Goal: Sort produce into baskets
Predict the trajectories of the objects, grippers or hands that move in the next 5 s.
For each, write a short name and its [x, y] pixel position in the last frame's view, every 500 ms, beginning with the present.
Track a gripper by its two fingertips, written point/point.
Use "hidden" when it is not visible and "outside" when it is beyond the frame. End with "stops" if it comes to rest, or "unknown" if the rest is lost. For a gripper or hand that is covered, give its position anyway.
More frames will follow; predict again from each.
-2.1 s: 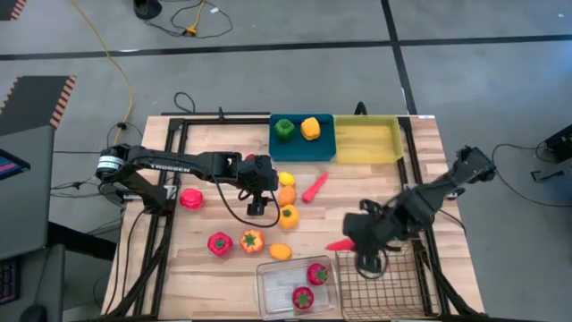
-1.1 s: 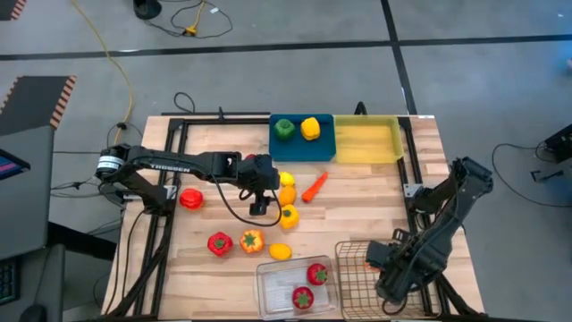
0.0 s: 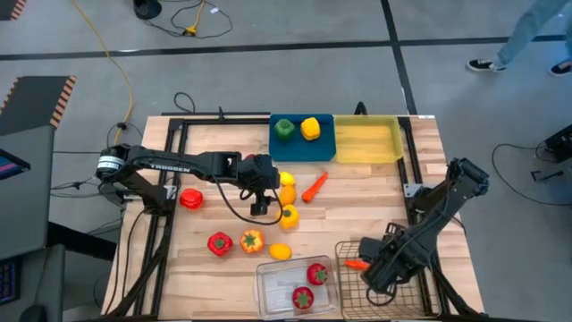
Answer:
yellow bell pepper: [288, 216] [288, 216] [288, 216] [288, 216] [289, 216] [291, 215] [295, 213] [305, 183] [302, 162] [296, 144] [294, 138]
robot's left gripper: [279, 185]/[278, 199] [279, 188]/[276, 207] [283, 193]/[279, 218] [284, 199]/[280, 222] [289, 203]/[284, 226] [291, 205]/[287, 227] [294, 207]/[292, 222] [305, 180]/[302, 197] [291, 134]/[293, 149] [289, 132]/[291, 146] [288, 130]/[291, 144]
robot's right gripper: [384, 267]/[388, 250] [369, 248]/[370, 232] [345, 206]/[346, 190] [336, 184]/[337, 169] [336, 175]/[337, 161] [335, 172]/[336, 158] [335, 170]/[336, 156] [342, 161]/[346, 148] [340, 161]/[343, 147] stops

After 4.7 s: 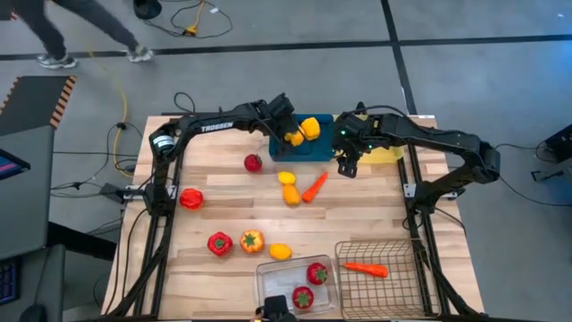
orange carrot: [315, 188] [315, 188] [315, 188] [315, 188] [315, 188] [315, 188] [315, 188] [318, 189] [323, 189] [335, 211] [348, 240]
robot's left gripper: [289, 131]/[292, 145] [288, 129]/[291, 145] [288, 124]/[292, 142] [283, 119]/[287, 137] [276, 127]/[279, 145] [263, 128]/[266, 147] [243, 145]/[249, 162] [244, 156]/[249, 172] [244, 157]/[250, 173] [248, 161]/[253, 178] [250, 167]/[254, 185]
robot's right gripper: [337, 160]/[341, 147] [337, 160]/[341, 147] [337, 160]/[341, 147] [328, 164]/[328, 149] [319, 185]/[316, 171] [315, 193]/[311, 181] [314, 196]/[311, 185] [313, 191]/[311, 185] [320, 194]/[318, 187] [336, 222]/[334, 214] [354, 255]/[352, 245]

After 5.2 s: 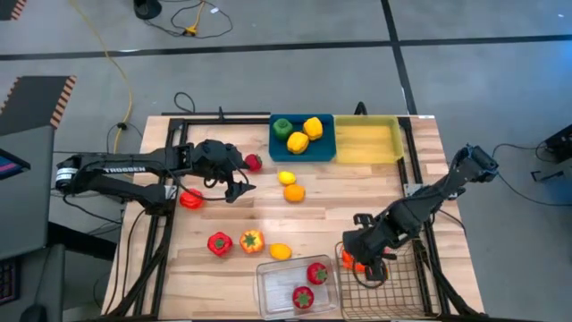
orange carrot: [353, 250] [355, 257] [357, 263] [356, 270] [350, 280] [345, 287] stops
robot's left gripper: [252, 168]/[256, 187] [252, 170]/[256, 188] [252, 168]/[256, 186] [245, 151]/[254, 169] [244, 152]/[253, 172] [240, 142]/[251, 163] [243, 141]/[253, 161] [249, 150]/[256, 169] [248, 150]/[256, 169] [251, 154]/[256, 166] [266, 158]/[270, 171]
robot's right gripper: [359, 262]/[357, 252] [363, 263]/[361, 252] [364, 264]/[363, 249] [364, 264]/[363, 249] [364, 264]/[363, 249] [359, 257]/[357, 242] [349, 241]/[347, 226] [344, 232]/[344, 219] stops

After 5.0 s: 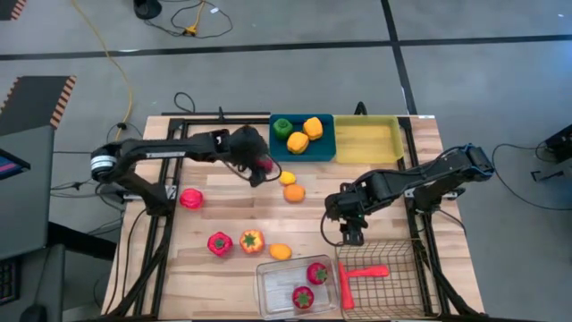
dark red tomato: [263, 164] [269, 216] [274, 264] [274, 277] [277, 283] [281, 288] [276, 283] [273, 281] stops
robot's left gripper: [266, 158]/[270, 171] [282, 210]/[280, 226] [282, 259]/[278, 276] [280, 271]/[278, 286] [280, 268]/[276, 290] [281, 265]/[276, 286] [278, 218]/[275, 241] [274, 186]/[273, 208] [271, 176]/[271, 197] stops
robot's right gripper: [341, 229]/[341, 216] [341, 229]/[341, 215] [340, 229]/[340, 215] [339, 230]/[338, 216] [337, 230]/[336, 216] [312, 208]/[312, 194] [305, 183]/[306, 169] [300, 182]/[302, 168] [298, 189]/[299, 176] stops

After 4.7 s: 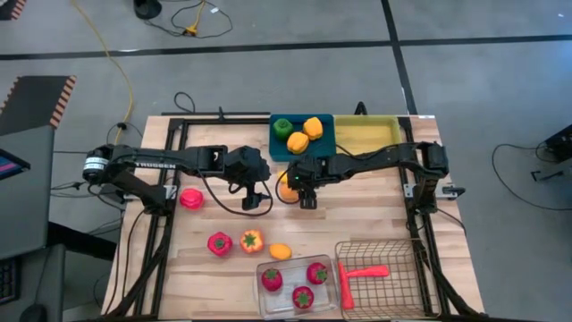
orange citrus fruit: [290, 191] [290, 191] [290, 191] [290, 189] [290, 188] [306, 159] [331, 130] [346, 122] [351, 125] [350, 137] [350, 139]
robot's right gripper: [298, 191]/[298, 179] [298, 192]/[299, 178] [292, 192]/[293, 175] [292, 196]/[293, 180] [292, 195]/[293, 181] [303, 175]/[305, 161] [329, 137]/[336, 125] [347, 131]/[356, 121] stops

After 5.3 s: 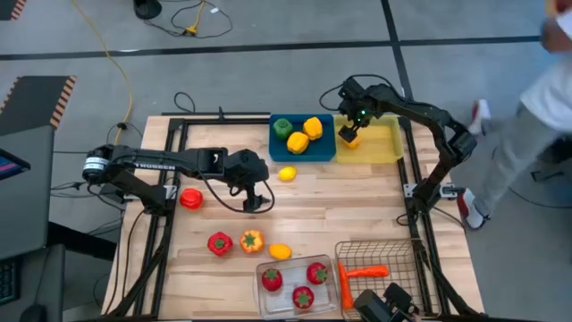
yellow-orange tomato: [252, 241] [252, 241] [252, 241] [252, 240] [258, 243] [270, 251] [283, 260] [282, 268] [278, 268] [280, 262] [278, 267]
robot's left gripper: [267, 178]/[270, 201] [261, 204]/[261, 227] [255, 217]/[253, 242] [253, 227]/[252, 251] [252, 228]/[252, 250] [260, 225]/[260, 243] [289, 243]/[288, 264] [282, 264]/[280, 287] [277, 260]/[277, 281] [277, 255]/[280, 275] [275, 256]/[278, 281]

